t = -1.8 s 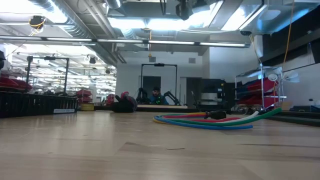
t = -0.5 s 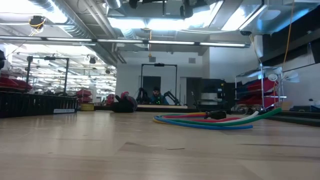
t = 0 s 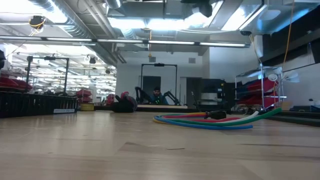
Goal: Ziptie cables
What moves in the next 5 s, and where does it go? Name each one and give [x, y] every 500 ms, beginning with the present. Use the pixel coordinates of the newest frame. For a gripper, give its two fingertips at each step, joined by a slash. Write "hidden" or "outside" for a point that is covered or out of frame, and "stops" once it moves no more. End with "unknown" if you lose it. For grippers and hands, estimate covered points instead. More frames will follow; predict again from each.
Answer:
robot's left gripper: outside outside outside [166, 11]/[166, 11] [167, 14]/[167, 13] [184, 27]/[184, 27] [199, 45]/[199, 45] [198, 52]/[198, 52] [194, 56]/[195, 56] [183, 75]/[185, 73] [193, 109]/[195, 109]
robot's right gripper: outside outside outside outside outside [197, 26]/[195, 34] [198, 29]/[197, 38] [187, 42]/[189, 50] [191, 52]/[192, 53] [222, 77]/[222, 77] [230, 85]/[231, 86]

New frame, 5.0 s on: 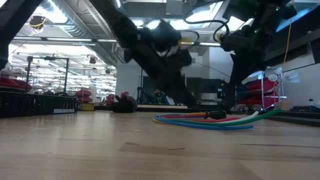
multicolored cable bundle: [213, 120] [213, 121] [212, 118] [210, 114] [209, 112] [210, 111] [210, 108] [210, 108] [212, 109] stops
black zip tie: [200, 107] [202, 107] [202, 93] [200, 77] [202, 77] [204, 78] [206, 80] [207, 86] [208, 101] stops
black zip tie: [206, 114] [206, 114] [206, 108] [208, 99] [211, 95] [214, 94] [215, 91] [214, 93] [208, 98] [202, 102] [206, 102]
robot's left gripper: [193, 109]/[195, 109] [193, 124]/[194, 125] [195, 99]/[196, 99] [196, 100]/[196, 99] [201, 95]/[201, 95] [206, 87]/[206, 87] [207, 83]/[208, 83] [207, 84]/[207, 84] stops
robot's right gripper: [230, 85]/[231, 86] [228, 84]/[229, 84] [224, 83]/[224, 84] [222, 91]/[223, 91] [204, 82]/[204, 83] [204, 88]/[204, 88] [191, 77]/[192, 78] [191, 75]/[194, 79] [198, 67]/[199, 69] [224, 69]/[223, 70] [242, 92]/[240, 93]

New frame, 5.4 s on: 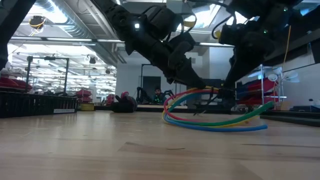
multicolored cable bundle: [213, 111] [213, 111] [213, 111] [213, 110] [213, 110] [212, 110] [212, 110] [213, 111] [218, 121] stops
black zip tie: [207, 102] [207, 102] [207, 102] [208, 101] [209, 100] [209, 100] [208, 100] [210, 102] [210, 113] stops
black zip tie: [209, 102] [209, 102] [209, 102] [212, 100] [218, 99] [219, 98] [219, 98] [218, 98] [218, 114] stops
robot's left gripper: [204, 88]/[205, 88] [204, 89]/[204, 89] [204, 89]/[204, 89] [205, 88]/[205, 88] [207, 86]/[207, 86] [207, 86]/[207, 85] [208, 86]/[208, 86] [207, 86]/[208, 85] [206, 78]/[207, 76] [201, 96]/[201, 98] [205, 108]/[203, 114]
robot's right gripper: [226, 85]/[224, 86] [239, 79]/[236, 80] [232, 92]/[228, 91] [217, 86]/[214, 86] [219, 72]/[217, 73] [227, 91]/[224, 91] [204, 87]/[203, 87] [205, 98]/[204, 97] [205, 98]/[203, 97] [206, 98]/[205, 98] [207, 99]/[208, 100]

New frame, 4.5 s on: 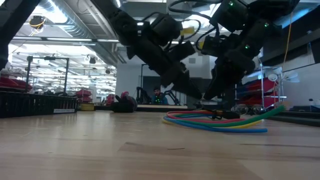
black zip tie: [210, 113] [211, 113] [212, 113] [213, 112] [213, 112] [214, 113] [216, 113] [217, 113] [217, 113] [218, 113] [220, 112]
black zip tie: [218, 114] [220, 115] [221, 115] [222, 116] [222, 116] [223, 116] [223, 116] [223, 116] [223, 116] [225, 116] [226, 115]
robot's left gripper: [201, 96]/[201, 98] [205, 108]/[203, 114] [202, 116]/[202, 116] [203, 107]/[203, 107] [207, 102]/[207, 102] [211, 106]/[208, 112] [213, 111]/[210, 116] [199, 112]/[196, 116] [198, 99]/[197, 101] [215, 104]/[212, 111] [219, 111]/[216, 118]
robot's right gripper: [206, 98]/[205, 98] [207, 99]/[208, 100] [208, 98]/[210, 100] [233, 102]/[232, 102] [230, 122]/[229, 120] [226, 121]/[223, 119] [220, 117]/[217, 115] [224, 119]/[220, 117] [223, 118]/[219, 117] [221, 117]/[217, 116] [218, 115]/[215, 114]

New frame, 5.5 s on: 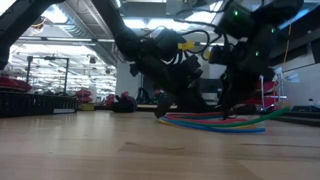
multicolored cable bundle: [219, 120] [217, 121] [215, 121] [216, 118] [222, 109] [227, 100] [226, 100] [224, 98] stops
black zip tie: [221, 110] [218, 111] [214, 112] [211, 102] [209, 77] [206, 51] [209, 50] [215, 51] [217, 65] [217, 77] [221, 81]
black zip tie: [227, 114] [224, 114] [221, 115] [220, 109] [223, 92] [226, 75] [224, 74] [221, 71] [221, 71] [216, 73] [215, 73]
robot's left gripper: [211, 115]/[211, 115] [209, 104]/[209, 104] [208, 105]/[208, 105] [201, 113]/[201, 113] [195, 117]/[195, 117] [199, 78]/[200, 78] [207, 63]/[213, 55] [222, 59]/[231, 52] [220, 62]/[225, 59] [213, 74]/[214, 74] [210, 81]/[212, 80]
robot's right gripper: [222, 109]/[218, 108] [232, 100]/[229, 103] [229, 126]/[227, 125] [247, 109]/[246, 108] [248, 66]/[247, 66] [244, 65]/[244, 65] [243, 65]/[242, 65] [237, 61]/[237, 62] [233, 59]/[233, 59] [234, 59]/[234, 59] [235, 50]/[235, 50]

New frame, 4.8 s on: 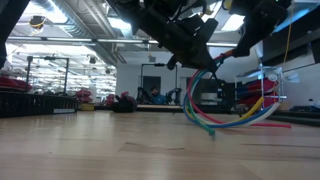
multicolored cable bundle: [223, 96] [225, 96] [226, 95] [226, 94] [225, 94] [224, 93] [223, 92] [222, 90] [222, 91] [218, 91] [212, 91]
black zip tie: [218, 82] [226, 81] [233, 81] [233, 80] [233, 79] [228, 84] [222, 90] [216, 96] [211, 101] [203, 102] [197, 99]
black zip tie: [214, 73] [215, 73] [216, 73] [216, 73] [216, 73] [217, 72] [220, 71] [223, 69] [222, 73] [214, 76] [206, 77]
robot's left gripper: [211, 79]/[213, 78] [210, 82]/[212, 81] [198, 89]/[206, 85] [196, 62]/[203, 54] [204, 72]/[211, 62] [208, 78]/[213, 72] [200, 88]/[200, 88] [187, 99]/[187, 99] [195, 79]/[197, 78] [198, 77]/[204, 73] [205, 74]/[209, 73]
robot's right gripper: [235, 55]/[235, 56] [237, 48]/[236, 48] [236, 54]/[236, 54] [235, 53]/[235, 53] [236, 53]/[235, 54] [235, 53]/[235, 54] [234, 48]/[234, 49] [238, 48]/[238, 48] [237, 53]/[237, 53] [227, 58]/[227, 58] [221, 53]/[221, 54]

